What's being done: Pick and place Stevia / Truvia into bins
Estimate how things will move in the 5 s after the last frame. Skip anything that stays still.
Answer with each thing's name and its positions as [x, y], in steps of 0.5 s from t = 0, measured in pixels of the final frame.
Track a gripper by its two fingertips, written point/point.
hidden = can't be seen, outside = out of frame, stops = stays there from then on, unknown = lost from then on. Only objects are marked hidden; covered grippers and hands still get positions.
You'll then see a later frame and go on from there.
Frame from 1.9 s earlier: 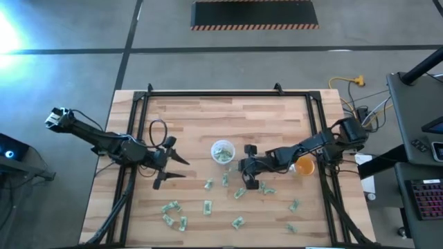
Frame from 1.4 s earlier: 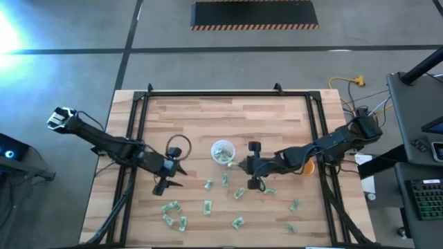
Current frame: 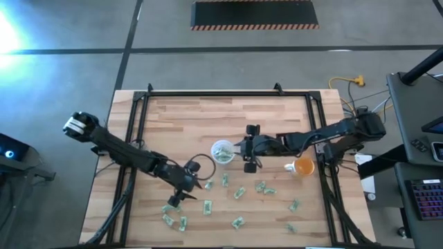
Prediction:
green sweetener packet: [208, 184] [208, 184] [208, 184] [208, 184] [207, 184] [210, 177] [218, 159] [222, 154] stops
robot's left gripper: [201, 189]/[197, 198] [211, 184]/[207, 192] [211, 180]/[208, 188] [210, 181]/[208, 189] [209, 184]/[208, 187] [211, 181]/[210, 183] [221, 158]/[221, 159] [221, 147]/[221, 150] [221, 144]/[220, 153] [202, 148]/[201, 157] [194, 148]/[193, 157]
robot's right gripper: [234, 152]/[235, 146] [245, 154]/[246, 149] [245, 154]/[245, 150] [245, 154]/[245, 150] [245, 154]/[245, 150] [245, 154]/[245, 150] [245, 155]/[246, 152] [247, 165]/[247, 162] [246, 172]/[247, 169] [238, 184]/[237, 180] [239, 191]/[238, 185]

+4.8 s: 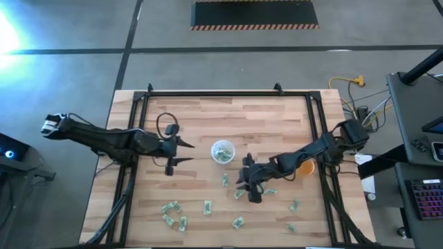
green sweetener packet: [239, 193] [239, 193] [239, 193] [238, 191] [237, 192] [233, 176] [229, 160] [226, 149] [224, 154] stops
robot's left gripper: [194, 148]/[193, 157] [195, 149]/[194, 158] [196, 149]/[195, 159] [196, 149]/[195, 159] [196, 149]/[195, 159] [193, 151]/[193, 160] [194, 156]/[194, 165] [195, 161]/[194, 169] [204, 190]/[199, 198] [210, 208]/[205, 215] [212, 210]/[206, 217]
robot's right gripper: [237, 188]/[237, 184] [239, 195]/[238, 188] [239, 196]/[238, 190] [239, 193]/[238, 191] [236, 193]/[236, 193] [230, 164]/[230, 164] [228, 148]/[228, 148] [227, 149]/[227, 145] [230, 160]/[230, 154] [234, 163]/[233, 158] [235, 163]/[234, 158]

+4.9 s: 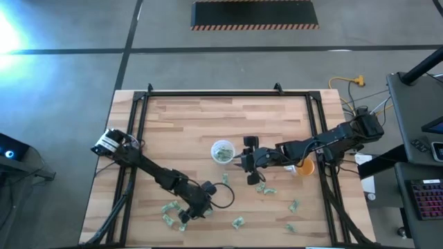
green sweetener packet: [208, 209] hidden hidden hidden hidden [223, 158] [225, 154] stops
robot's left gripper: [211, 210]/[205, 217] [210, 209]/[207, 214] [209, 209]/[208, 209] [212, 198]/[212, 198] [215, 176]/[215, 176] [223, 158]/[223, 158] [225, 155]/[225, 155] [225, 149]/[223, 156] [204, 158]/[200, 166] [193, 167]/[188, 174] [191, 166]/[186, 174]
robot's right gripper: [234, 163]/[234, 158] [235, 163]/[234, 158] [235, 163]/[235, 159] [235, 163]/[235, 159] [238, 169]/[238, 165] [243, 177]/[243, 175] [244, 179]/[244, 176] [244, 180]/[244, 178] [254, 188]/[254, 185] stops

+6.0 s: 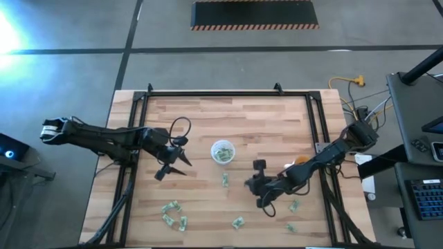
green sweetener packet: [246, 184] [230, 155] [224, 152] stops
green sweetener packet: [168, 207] [168, 207] [168, 207] [168, 207] [168, 207] [168, 207] [168, 207] hidden hidden hidden [217, 156]
robot's left gripper: [191, 166]/[186, 174] [188, 166]/[185, 173] [186, 168]/[184, 175] [187, 168]/[185, 175] [183, 177]/[180, 185] [179, 195]/[176, 203] [181, 201]/[177, 209] [179, 203]/[177, 209] [183, 204]/[183, 205] [198, 185]/[198, 185] [212, 161]/[212, 161]
robot's right gripper: [245, 182]/[245, 181] [231, 152]/[231, 152] [225, 150]/[225, 150] [225, 154]/[225, 151] [228, 163]/[227, 157] [235, 180]/[233, 175] [235, 179]/[234, 175] [236, 179]/[235, 175] [236, 179]/[235, 175] [239, 179]/[238, 176] [242, 186]/[242, 183]

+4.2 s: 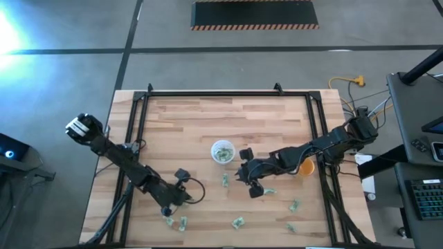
robot's left gripper: [191, 198]/[191, 198] [203, 171]/[203, 171] [216, 156]/[216, 156] [221, 152]/[221, 153] [223, 150]/[221, 157] [201, 158]/[199, 167] [187, 163]/[184, 172] stops
robot's right gripper: [236, 179]/[235, 176] [240, 181]/[240, 178] [243, 186]/[242, 183] [243, 186]/[243, 183] [242, 187]/[242, 184] [235, 189]/[234, 185] [223, 182]/[222, 179] [222, 182]/[222, 180] [222, 181]/[222, 179] [226, 182]/[226, 179] [227, 183]/[227, 180]

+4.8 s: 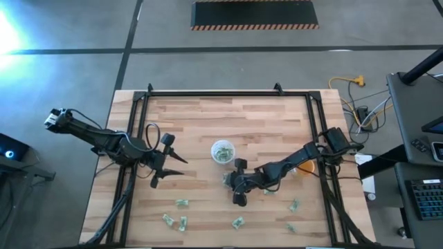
green sweetener packet: [225, 180] [225, 180] [231, 180] [243, 181] [242, 181] [242, 181] [240, 179] [232, 167] [224, 156] [221, 152] [222, 152]
robot's right gripper: [227, 183]/[227, 180] [227, 183]/[228, 180] [231, 186]/[231, 184] [249, 182]/[249, 180] [244, 187]/[245, 184] [244, 189]/[246, 180] [246, 186]/[247, 181] [242, 182]/[242, 182] [228, 157]/[228, 157] [224, 148]/[224, 147] [226, 153]/[227, 146]

